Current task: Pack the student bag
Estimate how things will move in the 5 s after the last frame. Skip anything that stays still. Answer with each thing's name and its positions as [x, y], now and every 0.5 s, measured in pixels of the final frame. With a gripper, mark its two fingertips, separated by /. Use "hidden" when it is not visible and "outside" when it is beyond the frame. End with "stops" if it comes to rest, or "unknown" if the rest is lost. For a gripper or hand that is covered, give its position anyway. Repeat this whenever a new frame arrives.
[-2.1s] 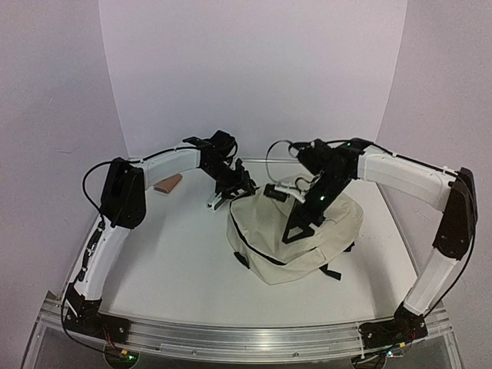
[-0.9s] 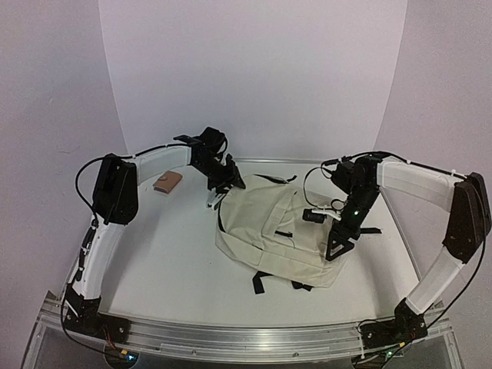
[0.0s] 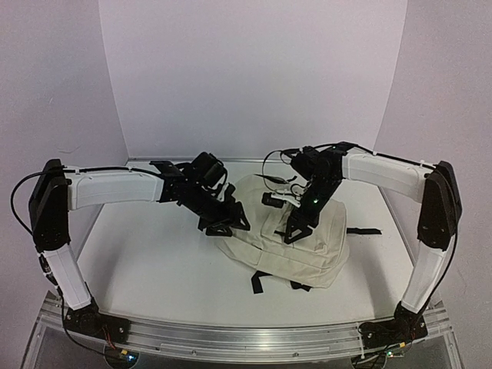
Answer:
left gripper: [232, 235]/[250, 229] [227, 236]/[238, 232] [217, 229]/[228, 225] [226, 232]/[239, 230] [250, 232]/[264, 228] [252, 239]/[266, 235] [259, 242]/[273, 236] [263, 238]/[271, 234] [264, 236]/[268, 233] [267, 237]/[273, 233] [277, 241]/[289, 235]
right gripper: [284, 239]/[288, 244] [280, 237]/[283, 241] [271, 232]/[274, 236] [283, 229]/[287, 233] [284, 227]/[289, 232] [284, 234]/[289, 238] [283, 226]/[287, 229] [290, 205]/[293, 208] [294, 189]/[297, 192] [289, 184]/[292, 187] [275, 178]/[279, 182]

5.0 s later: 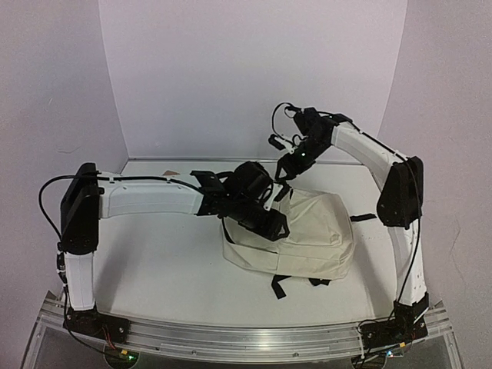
left gripper: [277, 241]/[289, 235] [243, 232]/[251, 230] [227, 241]/[232, 240] [250, 206]/[258, 204] [278, 210]/[289, 211] [282, 215]/[291, 216] [286, 220]/[291, 221] [270, 221]/[274, 222] [269, 222]/[274, 222] [268, 221]/[274, 221] [263, 213]/[276, 210]
right gripper: [275, 178]/[279, 182] [311, 203]/[315, 206] [322, 209]/[325, 211] [319, 188]/[322, 191] [324, 188]/[327, 191] [321, 195]/[325, 198] [317, 203]/[320, 207] [298, 211]/[302, 215] [286, 221]/[290, 224] [297, 223]/[299, 225] [303, 205]/[305, 207]

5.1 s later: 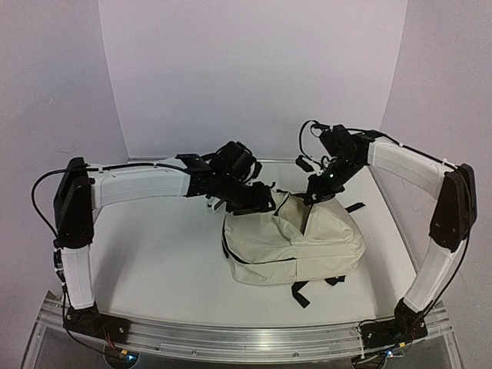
white and grey stapler: [218, 198] [218, 198] [218, 198] [218, 198] [218, 198] [226, 184] [244, 162] [262, 181] [280, 200] [292, 213] [292, 214]
left gripper: [262, 212]/[276, 209] [271, 210]/[286, 206] [207, 183]/[228, 180] [201, 196]/[221, 195] [207, 201]/[222, 202] [217, 192]/[228, 192] [232, 174]/[242, 169] [243, 192]/[253, 188] [254, 210]/[263, 207] [268, 219]/[277, 217] [284, 211]/[294, 207]

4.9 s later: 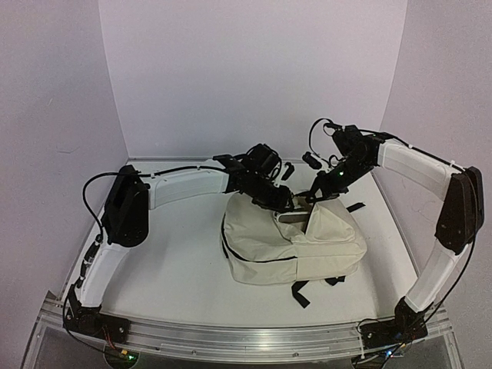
white and grey stapler: [292, 214] [292, 214] [293, 214] [294, 213] [297, 214] [300, 215] [303, 217] [303, 219] [304, 219] hidden hidden
left gripper: [284, 212]/[294, 209] [280, 200]/[291, 196] [265, 213]/[277, 211] [276, 217]/[287, 215] [286, 215]/[297, 213] [289, 222]/[296, 219] [298, 225]/[304, 218] [292, 221]/[304, 215] [272, 208]/[289, 204] [250, 192]/[267, 188] [227, 176]/[245, 171]
right gripper: [305, 200]/[308, 203] [304, 201]/[307, 203] [304, 201]/[307, 203] [304, 201]/[307, 203] [304, 201]/[307, 203] [304, 201]/[307, 203] [305, 201]/[308, 203] [305, 201]/[308, 204] [305, 205]/[308, 208] [305, 211]/[308, 214] [305, 217]/[307, 220]

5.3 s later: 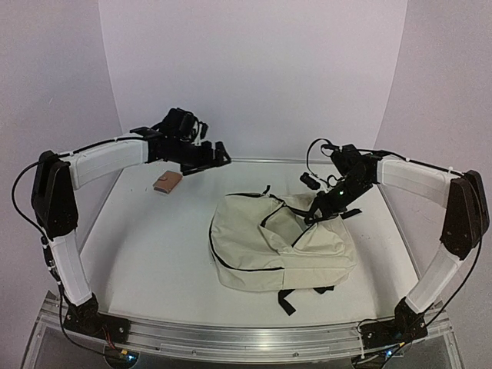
brown wallet: [168, 181] [168, 181] [168, 182] [169, 183] [172, 191] [174, 194] [174, 194] [174, 194] [179, 191] [198, 171] [256, 203]
left gripper: [214, 166]/[231, 161] [166, 178]/[190, 173] [159, 182]/[182, 179] [156, 186]/[178, 184] [164, 188]/[181, 186] [171, 184]/[190, 179] [162, 201]/[175, 192] [166, 206]/[173, 199] [170, 201]/[173, 198] [192, 176]/[195, 172] [245, 208]/[249, 204]
right gripper: [304, 221]/[307, 224] [304, 221]/[307, 224] [305, 221]/[307, 223] [305, 220]/[307, 222] [304, 215]/[306, 217] [300, 211]/[303, 214] [300, 211]/[302, 214] [301, 210]/[303, 213] [301, 210]/[304, 213] [299, 208]/[302, 211] [297, 204]/[299, 207]

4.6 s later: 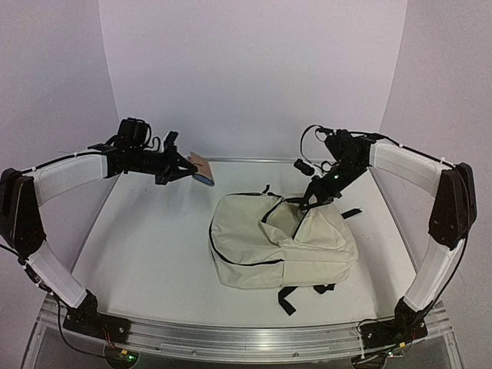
brown wallet: [201, 168] [264, 208] [287, 218] [291, 220] [294, 222] [293, 226] stops
left gripper: [194, 173]/[198, 169] [253, 213]/[257, 209] [274, 221]/[279, 218] [273, 214]/[281, 211] [271, 207]/[283, 203] [246, 175]/[261, 168] [259, 198]/[274, 193] [264, 204]/[278, 197] [274, 199]/[283, 192] [278, 198]/[285, 192] [279, 198]/[285, 192]
right gripper: [299, 208]/[301, 211] [297, 204]/[299, 207] [297, 204]/[299, 207] [297, 206]/[299, 209] [297, 207]/[299, 210] [285, 223]/[288, 227] [291, 180]/[294, 184] [288, 185]/[291, 190] stops

